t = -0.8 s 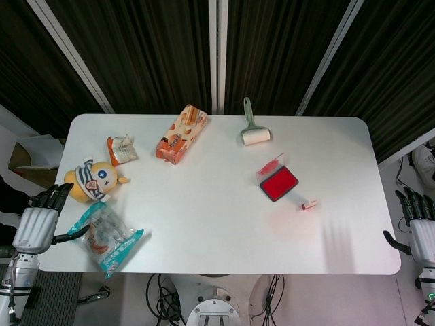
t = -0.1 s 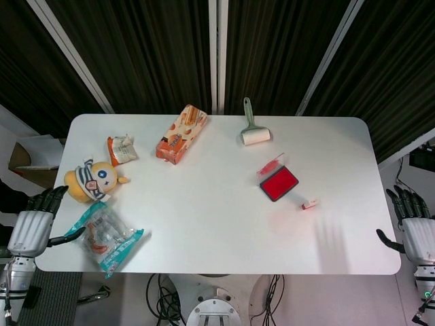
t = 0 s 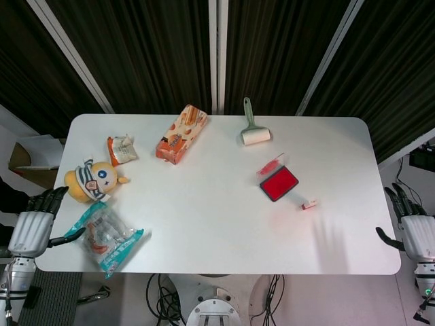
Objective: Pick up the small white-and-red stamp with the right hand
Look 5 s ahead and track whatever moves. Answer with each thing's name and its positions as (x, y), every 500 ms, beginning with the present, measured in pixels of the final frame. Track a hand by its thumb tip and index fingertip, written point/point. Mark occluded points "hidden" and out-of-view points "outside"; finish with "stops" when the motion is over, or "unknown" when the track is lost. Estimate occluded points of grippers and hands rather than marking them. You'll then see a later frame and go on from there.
small white-and-red stamp: (309, 204) (309, 204) (309, 204) (309, 204) (309, 204) (309, 204) (310, 202) (302, 192) (286, 183) (282, 183) (281, 181)
left robot hand: (86, 228)/(69, 187) (92, 232)/(77, 190) (89, 232)/(74, 191) (87, 232)/(72, 192) (87, 232)/(72, 191) (86, 232)/(71, 191) (85, 231)/(70, 191) (84, 231)/(69, 191) (81, 230)/(65, 191) (80, 230)/(64, 191) (77, 231)/(60, 192)
right robot hand: (377, 228)/(385, 187) (347, 220)/(338, 189) (325, 214)/(316, 189) (312, 211)/(306, 193) (310, 209)/(306, 197) (310, 207)/(307, 198) (310, 205)/(308, 199) (301, 196)/(299, 189) (285, 187)/(283, 178) (280, 186)/(277, 178) (279, 185)/(277, 176)

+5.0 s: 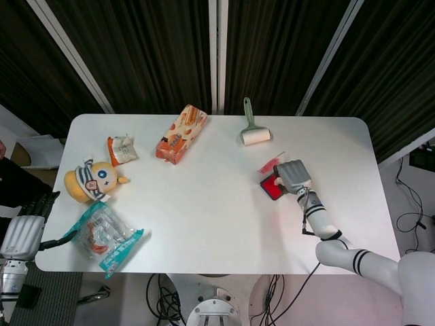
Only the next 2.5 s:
small white-and-red stamp: (281, 181) (290, 197) (294, 210) (294, 214) stops
right robot hand: (279, 185)/(277, 176) (290, 201)/(287, 193) (295, 214)/(292, 206) (294, 216)/(289, 208) (296, 217)/(286, 199) (300, 219)/(287, 192)

